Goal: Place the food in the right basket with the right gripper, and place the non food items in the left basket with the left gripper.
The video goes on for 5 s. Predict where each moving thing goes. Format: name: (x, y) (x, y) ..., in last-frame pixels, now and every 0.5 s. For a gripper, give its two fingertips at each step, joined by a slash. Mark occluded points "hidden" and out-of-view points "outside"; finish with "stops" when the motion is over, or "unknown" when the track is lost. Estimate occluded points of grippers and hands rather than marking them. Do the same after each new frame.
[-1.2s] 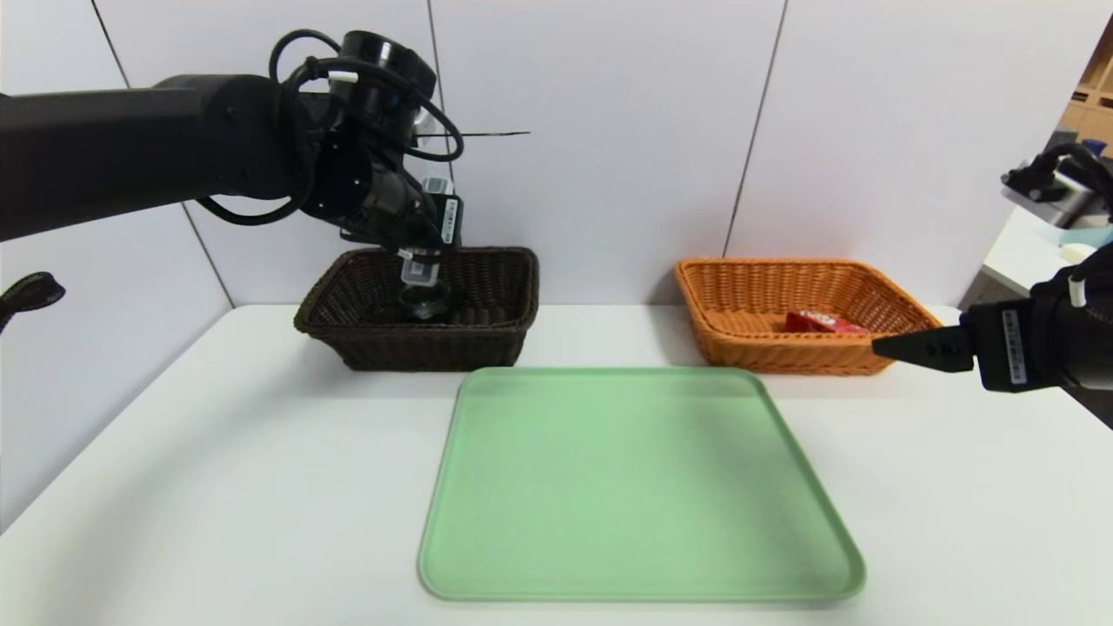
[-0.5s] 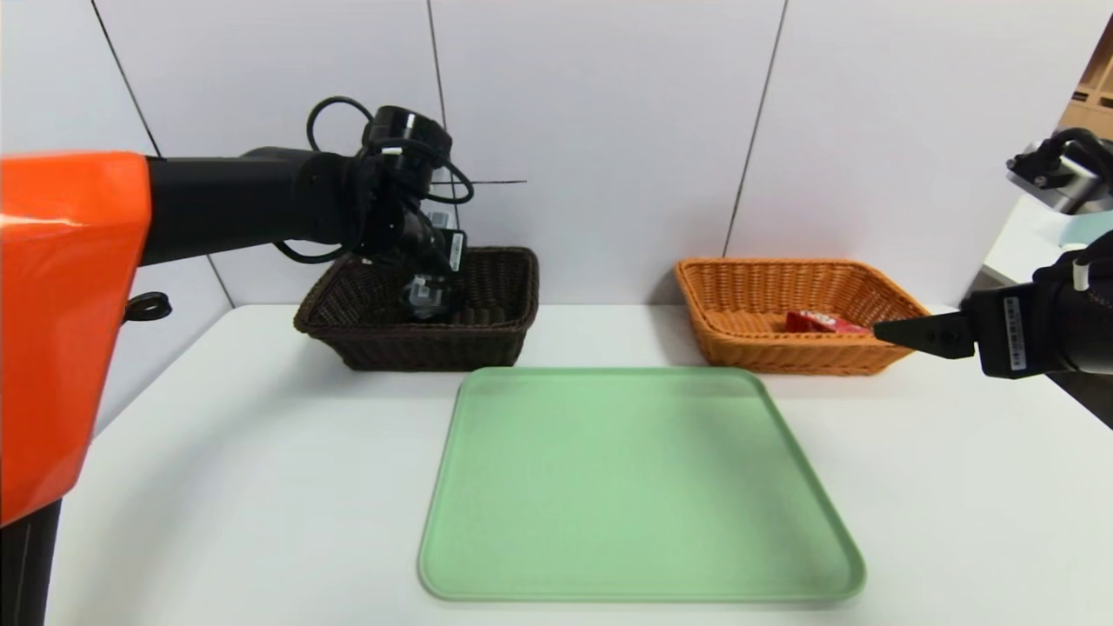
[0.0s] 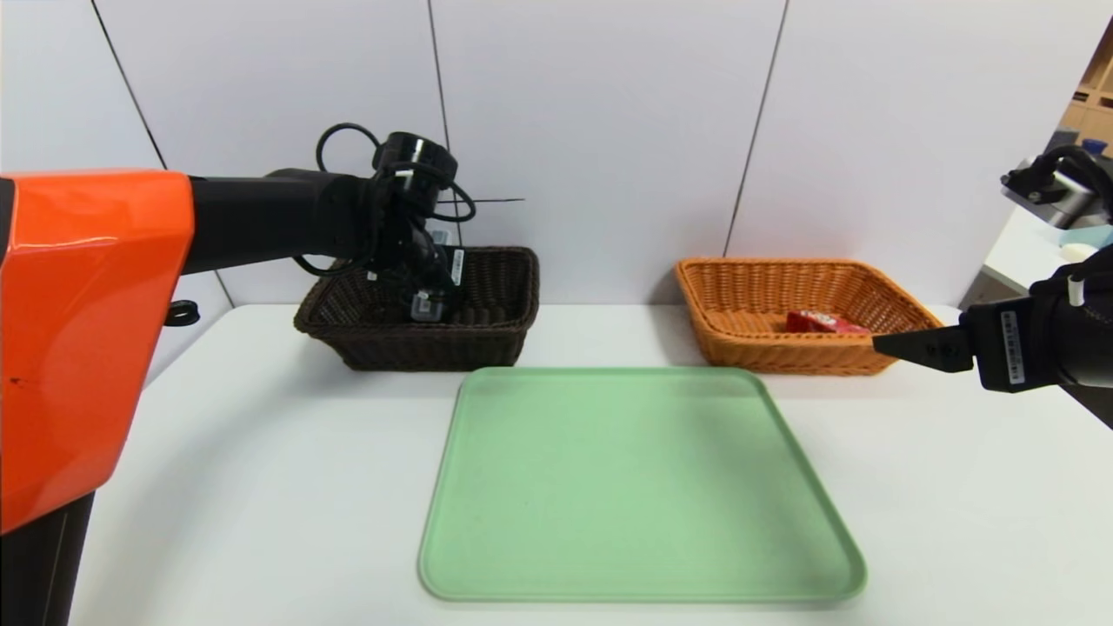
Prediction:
small gray box: (428, 304) (429, 304) (430, 304) (441, 307) (468, 313) stops
robot's left gripper: (423, 274)/(444, 275) (424, 272)/(445, 274) (423, 272)/(445, 274) (423, 272)/(445, 273) (408, 271)/(459, 274) (392, 264)/(459, 268) (320, 271)/(411, 281) (102, 298)/(239, 289) outside/(22, 412) outside outside
robot's right gripper: (892, 348)/(1001, 327) (892, 352)/(1001, 331) (893, 353)/(1001, 332) (892, 355)/(1001, 334) (896, 359)/(1005, 337) (908, 363)/(1019, 342) (990, 354)/outside (1086, 389)/outside outside outside outside

